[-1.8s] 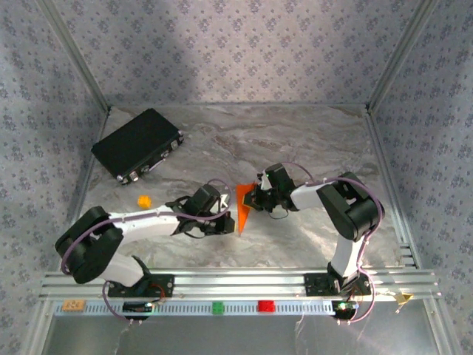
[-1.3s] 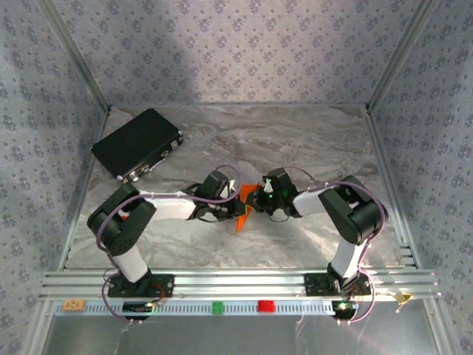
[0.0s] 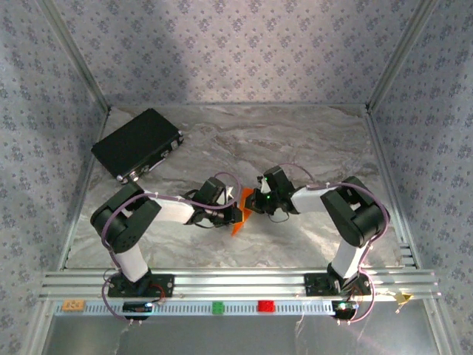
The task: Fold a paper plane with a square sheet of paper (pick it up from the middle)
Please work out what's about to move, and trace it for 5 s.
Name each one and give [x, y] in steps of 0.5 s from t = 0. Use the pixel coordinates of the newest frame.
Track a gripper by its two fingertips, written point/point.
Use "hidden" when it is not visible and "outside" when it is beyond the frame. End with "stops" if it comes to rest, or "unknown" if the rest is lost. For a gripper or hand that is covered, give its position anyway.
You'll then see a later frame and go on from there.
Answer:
robot's right gripper: [245, 206]/[245, 206] [258, 194]/[258, 195] [266, 186]/[267, 186] [245, 208]/[245, 208] [247, 212]/[247, 212] [247, 212]/[247, 212] [243, 213]/[243, 213] [243, 216]/[243, 216] [251, 206]/[251, 206] [245, 205]/[246, 205] [260, 194]/[261, 194]

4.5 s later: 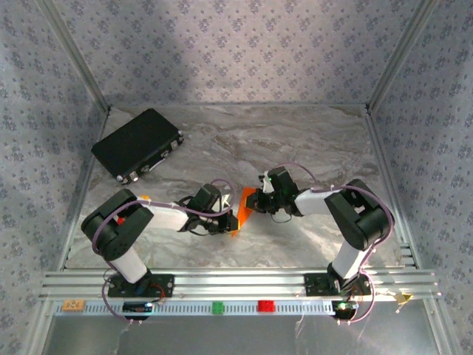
robot's left gripper: [239, 229]/[239, 229] [239, 229]/[239, 229] [239, 229]/[239, 229] [239, 229]/[239, 229] [238, 228]/[238, 228] [252, 214]/[252, 214] [248, 221]/[248, 221] [248, 221]/[248, 221] [245, 224]/[245, 224] [232, 234]/[232, 234] [230, 216]/[230, 216]
robot's right gripper: [245, 205]/[246, 205] [260, 194]/[261, 195] [268, 187]/[269, 188] [252, 193]/[252, 194] [255, 201]/[255, 201] [255, 201]/[255, 201] [255, 200]/[255, 200] [248, 198]/[248, 198] [252, 202]/[252, 202] [253, 201]/[253, 202] [255, 196]/[256, 196]

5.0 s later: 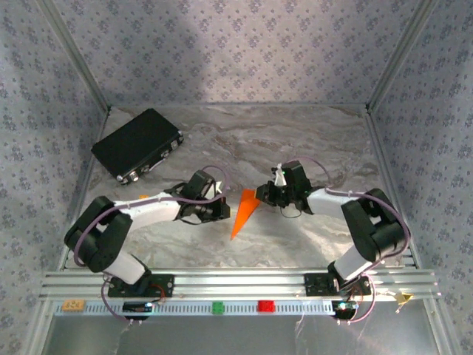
orange folded paper: [246, 208] [247, 208] [248, 207] [248, 207] [248, 207] [248, 207] [248, 207] [248, 207] [240, 200] [229, 195] [224, 201]
robot's left gripper: [230, 216]/[230, 216] [233, 214]/[235, 214] [235, 216]/[237, 215] [236, 217]/[239, 216] [236, 217]/[238, 217] [235, 218]/[238, 217] [238, 219]/[241, 219] [241, 221]/[244, 220] [241, 218]/[241, 218] [224, 206]/[224, 206] [222, 212]/[222, 212]
robot's right gripper: [255, 195]/[256, 196] [257, 207]/[259, 208] [254, 210]/[256, 211] [253, 214]/[256, 215] [252, 213]/[254, 214] [251, 214]/[253, 215] [251, 214]/[253, 215] [250, 214]/[252, 215] [253, 212]/[255, 213] [260, 209]/[262, 209] [260, 210]/[262, 211]

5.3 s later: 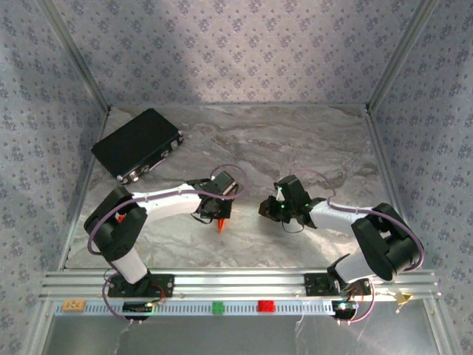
robot's left gripper: [222, 213]/[222, 213] [221, 214]/[223, 214] [221, 215]/[223, 215] [222, 216]/[226, 216] [224, 215]/[232, 216] [225, 217]/[234, 217] [226, 213]/[237, 212] [208, 200]/[224, 198] [155, 193]/[181, 184] [125, 186]/[151, 175] [121, 179]/[147, 172]
robot's right gripper: [260, 211]/[262, 212] [259, 211]/[261, 212] [259, 211]/[261, 212] [259, 211]/[261, 212] [259, 211]/[261, 212] [261, 208]/[263, 209] [267, 202]/[270, 204] [291, 190]/[304, 195] [326, 181]/[348, 189] [325, 177]/[347, 181] [315, 171]/[339, 172]

